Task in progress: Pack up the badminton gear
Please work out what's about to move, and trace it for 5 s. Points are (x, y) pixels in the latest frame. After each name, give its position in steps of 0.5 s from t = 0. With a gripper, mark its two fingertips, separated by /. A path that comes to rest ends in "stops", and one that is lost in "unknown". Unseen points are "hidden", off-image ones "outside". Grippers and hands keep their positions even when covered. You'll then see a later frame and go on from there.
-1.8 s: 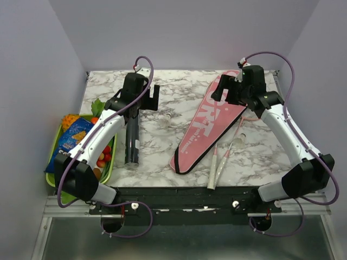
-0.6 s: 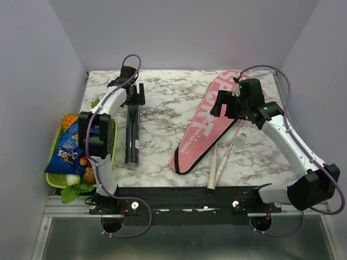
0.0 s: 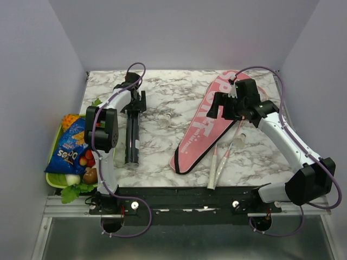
black shuttlecock tube: (133, 134) (134, 133) (137, 134) (140, 139) (143, 143) (146, 149) (151, 156) (159, 162) (163, 165) stops
clear plastic tube lid: hidden hidden hidden hidden hidden (167, 111) (177, 123) (193, 135) (196, 139) (194, 139) (194, 139)
robot's left gripper: (126, 112)/(141, 112) (129, 112)/(141, 112) (146, 103)/(158, 107) (149, 107)/(161, 113) (151, 117)/(162, 125) (156, 125)/(165, 136) (164, 136)/(170, 147) (182, 145)/(185, 157) (183, 149)/(187, 162) stops
robot's right gripper: (208, 115)/(223, 116) (208, 116)/(224, 118) (208, 116)/(224, 116) (198, 127)/(213, 123) (176, 124)/(189, 115) (177, 116)/(191, 107) (195, 120)/(211, 112) (197, 137)/(208, 129) (197, 145)/(201, 141) (194, 146)/(196, 144) (193, 142)/(197, 138)

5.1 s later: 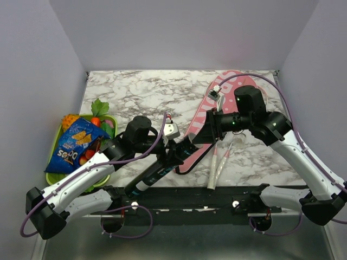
clear plastic tube lid: (194, 139) (193, 141) (195, 142) (202, 133) (209, 124) (240, 131) (257, 138) (259, 139) hidden hidden (259, 139)
robot's left gripper: (181, 150)/(184, 163) (180, 150)/(184, 163) (181, 151)/(184, 164) (182, 150)/(186, 163) (181, 151)/(184, 163) (175, 145)/(181, 158) (171, 142)/(178, 154) stops
robot's right gripper: (193, 142)/(196, 138) (192, 146)/(194, 144) (194, 148)/(194, 148) (197, 143)/(197, 143) (210, 122)/(210, 122) (244, 131)/(244, 131) (261, 137)/(261, 137) (256, 133)/(262, 137) (240, 132)/(252, 136) (240, 141)/(254, 141) (240, 142)/(253, 142)

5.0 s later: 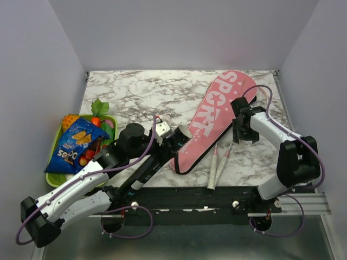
black shuttlecock tube: (153, 163) (153, 164) (153, 164) (153, 164) (157, 162) (161, 160) stops
white shuttlecock: (240, 140) (241, 137) (243, 134) (245, 123) (227, 119) (214, 125) (209, 129) (206, 138) (201, 140) (196, 141) hidden
robot's left gripper: (170, 142)/(178, 154) (170, 143)/(177, 155) (170, 143)/(177, 155) (170, 143)/(178, 154) (176, 145)/(182, 157) (184, 142)/(188, 155) stops
robot's right gripper: (240, 142)/(253, 142) (243, 134)/(251, 134) (248, 132)/(249, 132) (251, 121)/(251, 121) (235, 116)/(235, 116) (213, 128)/(213, 128) (215, 127)/(215, 127) (215, 138)/(215, 138) (205, 140)/(205, 140) (195, 142)/(195, 142) (191, 145)/(193, 144)

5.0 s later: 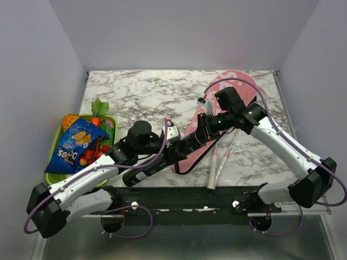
black shuttlecock tube: (162, 160) (157, 158) (144, 152) (133, 147) (132, 148) (131, 149) (130, 150) (130, 150) (130, 150) (132, 150) (138, 155)
white shuttlecock: (166, 120) (166, 120) hidden (166, 120) (166, 120) (166, 120) (167, 119) (172, 115) (175, 113) (177, 114) (194, 100)
robot's left gripper: (184, 143)/(188, 157) (177, 138)/(183, 152) (157, 129)/(168, 138) (136, 121)/(149, 126) (130, 123)/(144, 127) (131, 124)/(145, 129) (132, 124)/(145, 129) (132, 124)/(146, 129) (133, 124)/(146, 129) (135, 125)/(148, 130) (150, 129)/(161, 139)
robot's right gripper: (191, 145)/(193, 144) (198, 125)/(204, 123) (189, 100)/(198, 101) (171, 106)/(179, 109) (158, 121)/(166, 126) (156, 114)/(165, 121) (155, 118)/(164, 125) (164, 114)/(174, 121) (171, 107)/(177, 112) (175, 111)/(175, 111) (193, 96)/(193, 96)

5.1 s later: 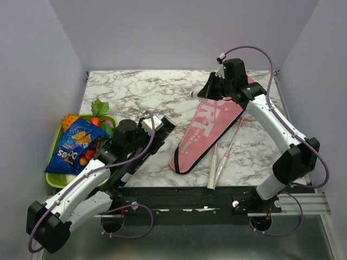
black shuttlecock tube: (140, 156) (149, 161) (151, 161) (151, 161) (152, 161) (153, 161) (153, 162) (151, 162) (150, 160) stops
white shuttlecock: (198, 96) (199, 118) (195, 134) (189, 136) hidden hidden hidden hidden hidden hidden hidden
robot's left gripper: (155, 131)/(164, 142) (172, 143)/(177, 155) (173, 144)/(176, 157) (173, 144)/(177, 157) (174, 143)/(177, 156) (174, 145)/(178, 157) (174, 144)/(178, 156) (170, 143)/(175, 156) (165, 140)/(172, 152) stops
robot's right gripper: (198, 96)/(198, 96) (206, 120)/(206, 120) (200, 133)/(200, 133) (189, 139)/(189, 139) (179, 145)/(179, 145) (179, 144)/(182, 144) (194, 128)/(200, 127) (231, 123)/(241, 128) (256, 132)/(264, 139) (257, 136)/(263, 141) (258, 139)/(260, 140)

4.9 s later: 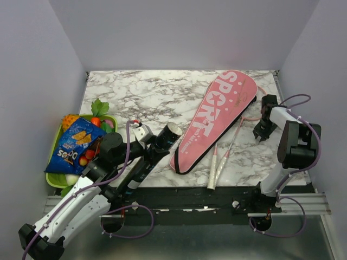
black shuttlecock tube: (149, 160) (149, 161) (152, 164) (157, 170) (158, 172) stops
clear plastic tube lid: (259, 139) (259, 139) (244, 131) (220, 136) (210, 145) (201, 151) (198, 152) stops
robot's left gripper: (163, 139)/(170, 151) (163, 140)/(171, 152) (171, 145)/(176, 157) (179, 155)/(183, 168) (181, 157)/(183, 170) stops
robot's right gripper: (258, 139)/(261, 141) (259, 139)/(259, 139) (241, 125)/(241, 125) (219, 132)/(219, 132) (206, 145)/(206, 145) (199, 147)/(199, 147) (196, 150)/(196, 150) (194, 152)/(194, 152) (194, 152)/(194, 152) stops

